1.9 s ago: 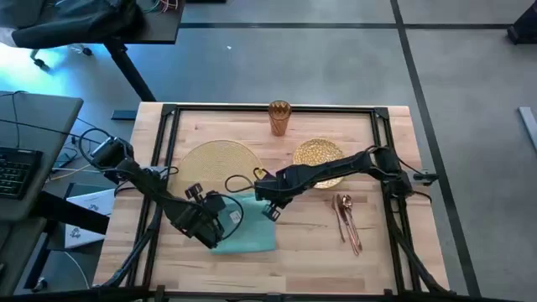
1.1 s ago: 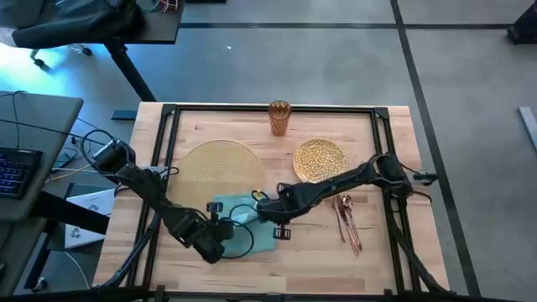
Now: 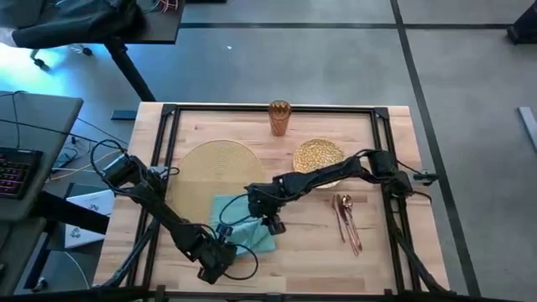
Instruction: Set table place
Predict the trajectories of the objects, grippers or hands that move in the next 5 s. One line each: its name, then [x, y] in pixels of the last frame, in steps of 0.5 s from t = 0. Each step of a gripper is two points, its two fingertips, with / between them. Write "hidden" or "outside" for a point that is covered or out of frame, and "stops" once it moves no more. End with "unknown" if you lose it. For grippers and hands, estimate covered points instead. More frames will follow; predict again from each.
left gripper: [226, 238]/[222, 236] [226, 238]/[222, 236] [226, 238]/[222, 236] [223, 235]/[220, 232] [220, 229]/[217, 226] [219, 225]/[216, 222] stops
right gripper: [260, 217]/[259, 212] [260, 228]/[259, 221] [261, 224]/[261, 219] [264, 221]/[264, 217] [267, 219]/[267, 214] [269, 219]/[269, 214] [269, 222]/[269, 217] [271, 228]/[270, 218] [270, 226]/[271, 219] [272, 231]/[272, 223] [273, 238]/[273, 231]

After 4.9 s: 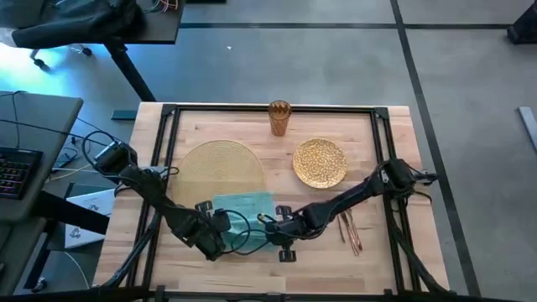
left gripper: [222, 224]/[219, 221] [222, 225]/[219, 221] [219, 237]/[217, 234] [218, 223]/[216, 220] [218, 210]/[215, 207] [218, 206]/[215, 203] [218, 204]/[216, 201] [219, 207]/[216, 204] [218, 205]/[215, 201] [217, 201]/[215, 197] [217, 196]/[214, 191]
right gripper: [274, 237]/[273, 230] [272, 239]/[272, 234] [273, 244]/[272, 240] [271, 221]/[272, 218] [268, 207]/[270, 203] [267, 204]/[269, 201] [268, 204]/[269, 201] [268, 207]/[270, 204] [268, 204]/[270, 201] [267, 200]/[268, 197] [266, 197]/[268, 192]

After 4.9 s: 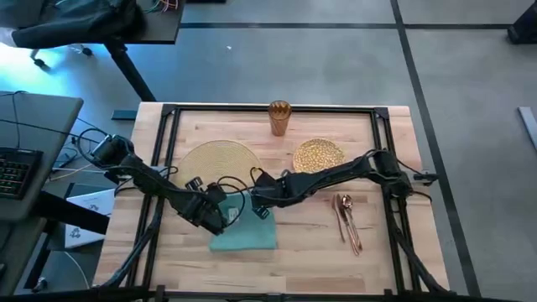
teal cloth napkin: [243, 220] [243, 219] [243, 219] [243, 219] [243, 219] [243, 220] [242, 222] [242, 230] [244, 247] [247, 242] [248, 239]
round woven gold placemat: [218, 183] [218, 183] [218, 183] [218, 183] [218, 183] [219, 185] [219, 187] [220, 190] [222, 194] stops
left gripper: [217, 195]/[215, 191] [218, 200]/[213, 191] [214, 236]/[212, 221] [214, 249]/[212, 233] [215, 256]/[212, 240] [219, 245]/[216, 241] [216, 246]/[214, 242] [215, 247]/[213, 244] [214, 248]/[213, 245] [218, 222]/[216, 219] [220, 230]/[218, 227]
right gripper: [265, 195]/[267, 192] [267, 205]/[271, 194] [270, 233]/[273, 219] [270, 246]/[272, 231] [270, 253]/[270, 238] [270, 247]/[270, 243] [271, 247]/[271, 243] [273, 247]/[274, 243] [277, 247]/[278, 243] [276, 226]/[278, 222] [276, 234]/[277, 230]

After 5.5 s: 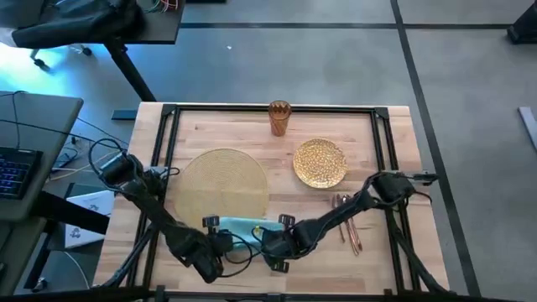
teal cloth napkin: [248, 235] [248, 236] [248, 234] [248, 234] [248, 234] [248, 234] [248, 235] [259, 213] [271, 191] [277, 179] [274, 181]
left gripper: [222, 238]/[220, 235] [218, 246]/[216, 238] [227, 240]/[225, 226] [220, 228]/[225, 216] [211, 237]/[216, 223] [207, 236]/[209, 224] [206, 237]/[207, 226] [206, 233]/[208, 225] [207, 229]/[209, 224] stops
right gripper: [276, 242]/[277, 238] [275, 246]/[278, 237] [272, 245]/[279, 232] [274, 248]/[280, 236] [268, 243]/[274, 230] [270, 236]/[276, 223] [274, 229]/[275, 225] [276, 216]/[277, 212] [278, 203]/[280, 199] [278, 196]/[280, 193] [275, 200]/[276, 197]

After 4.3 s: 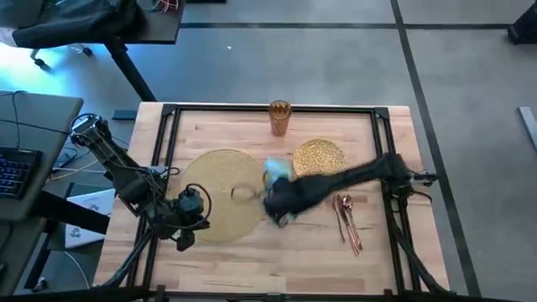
teal cloth napkin: [279, 178] [276, 180] [273, 183] [270, 191] [271, 224] [268, 225] [260, 178] [261, 169] [267, 188] [273, 206] [275, 227]
round woven gold placemat: [222, 195] [222, 195] [222, 195] [222, 196] [223, 196] [223, 196] [223, 196] [227, 199] [233, 204] [238, 209] [233, 198]
left gripper: [207, 227]/[209, 223] [207, 228]/[208, 224] [206, 229]/[208, 224] [207, 229]/[208, 225] [213, 227]/[214, 223] [217, 222]/[218, 217] [217, 210]/[218, 205] [216, 206]/[217, 201] [213, 208]/[215, 204] [211, 210]/[212, 206] [211, 199]/[212, 196]
right gripper: [279, 195]/[281, 191] [276, 199]/[277, 195] [273, 202]/[274, 199] [272, 208]/[273, 204] [279, 220]/[280, 216] [279, 214]/[280, 210] [268, 182]/[269, 179] [268, 183]/[269, 180] [275, 206]/[277, 203] [282, 228]/[285, 226] [287, 244]/[290, 241]

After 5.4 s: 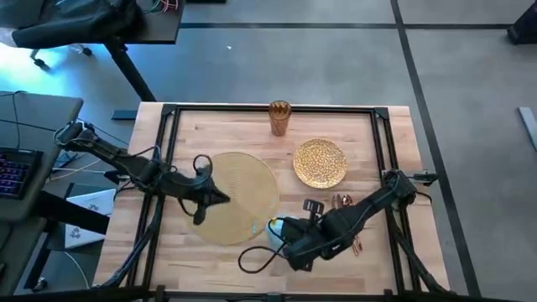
teal cloth napkin: [283, 237] [277, 247] [278, 249] [280, 251] [265, 241] [253, 237] [250, 236] [249, 235] [250, 199] [248, 195] [249, 174]
left gripper: [228, 201]/[230, 199] [254, 232]/[257, 219] [267, 247]/[271, 234] [268, 249]/[269, 244] [244, 232]/[246, 229] [230, 226]/[232, 223] [227, 226]/[228, 223] [226, 225]/[227, 222] [225, 201]/[227, 198] [227, 196]/[229, 193] [225, 186]/[227, 183]
right gripper: [289, 240]/[291, 237] [289, 240]/[290, 237] [289, 242]/[290, 238] [289, 242]/[290, 238] [282, 240]/[283, 236] [271, 235]/[271, 231] [262, 230]/[262, 226] [265, 229]/[265, 224] [272, 204]/[273, 200] [271, 200]/[273, 197] [268, 195]/[270, 191]

